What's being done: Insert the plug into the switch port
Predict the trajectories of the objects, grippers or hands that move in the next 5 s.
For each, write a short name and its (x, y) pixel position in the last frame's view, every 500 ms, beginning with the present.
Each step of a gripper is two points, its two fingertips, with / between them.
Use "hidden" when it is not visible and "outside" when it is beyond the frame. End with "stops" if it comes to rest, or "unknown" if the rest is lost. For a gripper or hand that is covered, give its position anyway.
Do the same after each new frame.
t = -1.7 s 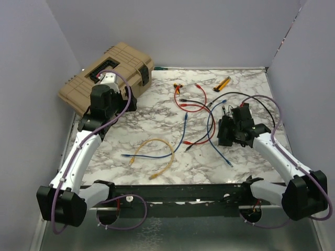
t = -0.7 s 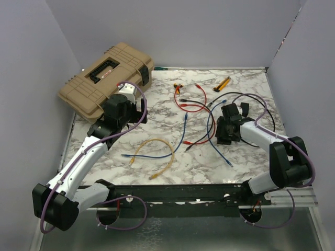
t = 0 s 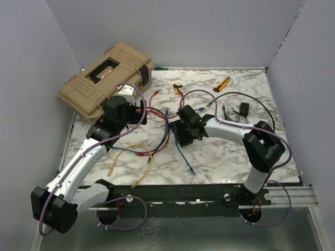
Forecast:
black network switch: (181, 133) (189, 136) (197, 138) (202, 140) stops
blue ethernet cable: (183, 135) (182, 136) (180, 137) (180, 137) (180, 137) (180, 137) (180, 132) (181, 118) (178, 115) (177, 118) (176, 120)
blue ethernet cable: (147, 140) (144, 139) (141, 138) stops
robot's left gripper: (127, 109)/(146, 112) (127, 109)/(146, 112) (129, 110)/(147, 114) (127, 114)/(146, 118) (126, 115)/(145, 118) (126, 115)/(145, 119) (126, 115)/(145, 119) (131, 112)/(149, 119) (146, 113)/(159, 128) (168, 123)/(170, 141) (179, 128)/(178, 138)
robot's right gripper: (180, 139)/(191, 136) (195, 143)/(206, 140) (198, 144)/(214, 142) (188, 152)/(205, 146) (182, 165)/(194, 160) (184, 168)/(190, 165) (186, 164)/(186, 164) (183, 142)/(183, 141) (181, 135)/(181, 135) (180, 140)/(180, 139) (179, 142)/(179, 141)

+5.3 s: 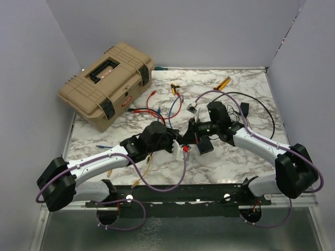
blue ethernet cable: (176, 120) (170, 121) (168, 121) (167, 122) (167, 124) stops
robot's left gripper: (180, 131)/(179, 137) (177, 137)/(177, 138) (173, 136)/(173, 136) (171, 138)/(171, 138) (172, 140)/(172, 141) (173, 142)/(173, 143) (173, 143)/(173, 144) (171, 140)/(172, 149) (178, 135)/(179, 148) (180, 134)/(181, 144) (182, 138)/(182, 140)
robot's right gripper: (179, 142)/(179, 142) (181, 141)/(183, 139) (188, 137)/(196, 129) (191, 146)/(199, 132) (188, 142)/(192, 127) (186, 143)/(187, 135) (186, 141)/(187, 137) (186, 140)/(186, 140) stops

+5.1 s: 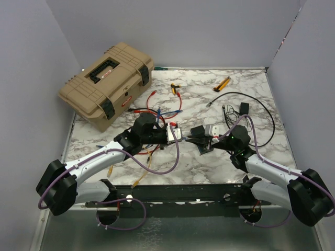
robot's left gripper: (182, 138)/(182, 140) (180, 130)/(180, 131) (177, 129)/(178, 130) (182, 134)/(182, 135) (184, 138)/(184, 139) (185, 138)/(185, 139) (185, 136)/(185, 137) stops
robot's right gripper: (186, 137)/(186, 137) (189, 132)/(198, 118) (196, 114)/(212, 109) (203, 121)/(218, 122) (202, 130)/(211, 131) (200, 131)/(208, 132) (200, 131)/(207, 132) (198, 131)/(205, 133) (198, 131)/(204, 132) (198, 132)/(203, 132) (196, 131)/(202, 131)

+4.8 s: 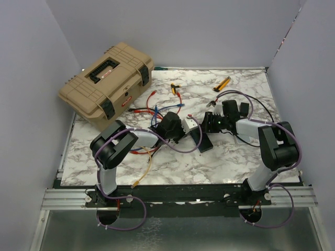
robot's left gripper: (187, 134)/(187, 135) (188, 133)/(188, 134) (190, 131)/(191, 131) (193, 131)/(193, 132) (188, 125)/(198, 139) (176, 115)/(191, 124) (152, 127)/(169, 129) (133, 134)/(151, 131) (119, 141)/(136, 134) stops
robot's right gripper: (197, 131)/(202, 131) (197, 130)/(202, 130) (198, 128)/(204, 128) (202, 128)/(208, 129) (204, 128)/(213, 130) (208, 120)/(223, 123) (193, 134)/(208, 134) (162, 149)/(175, 146) (150, 152)/(157, 149) (147, 155)/(151, 153) (152, 154)/(152, 153)

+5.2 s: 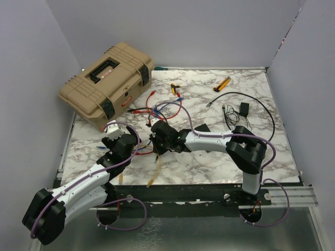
yellow ethernet cable: (142, 162) (150, 142) (154, 131) (159, 120) (167, 125) (172, 124) (175, 123) (175, 122) (175, 122) (174, 123) (170, 128)
robot's left gripper: (118, 139)/(134, 132) (118, 139)/(134, 131) (119, 138)/(135, 131) (120, 138)/(137, 131) (126, 136)/(141, 130) (139, 133)/(154, 126) (150, 138)/(162, 131) (164, 141)/(172, 133) (169, 139)/(172, 134) (167, 131)/(167, 130) (162, 132)/(163, 131)
robot's right gripper: (155, 150)/(156, 149) (163, 132)/(163, 132) (171, 124)/(172, 124) (176, 114)/(176, 114) (182, 121)/(183, 121) (190, 123)/(190, 123) (193, 123)/(193, 123) (193, 124)/(193, 124) (193, 125)/(193, 125) (190, 125)/(194, 128) (188, 121)/(199, 122)

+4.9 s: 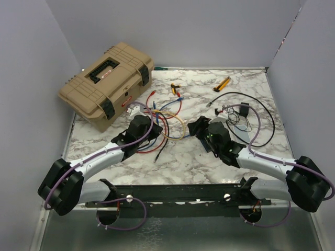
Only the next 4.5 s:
yellow ethernet cable: (169, 125) (175, 140) (177, 146) (174, 147) (171, 147) (169, 147) (165, 144) stops
robot's left gripper: (161, 129)/(162, 128) (161, 140)/(162, 140) (158, 143)/(159, 143) (150, 140)/(152, 140) (145, 124)/(159, 125) (169, 135)/(183, 139) (184, 140)/(190, 142) (189, 143)/(189, 143) (187, 149)/(187, 149) (186, 150)/(186, 150)
robot's right gripper: (189, 123)/(199, 125) (180, 120)/(192, 117) (175, 123)/(182, 120) (183, 128)/(183, 128) (189, 129)/(189, 129) (192, 130)/(192, 131) (192, 132)/(193, 132) (190, 127)/(198, 130) (208, 120)/(219, 123) (204, 124)/(213, 127)

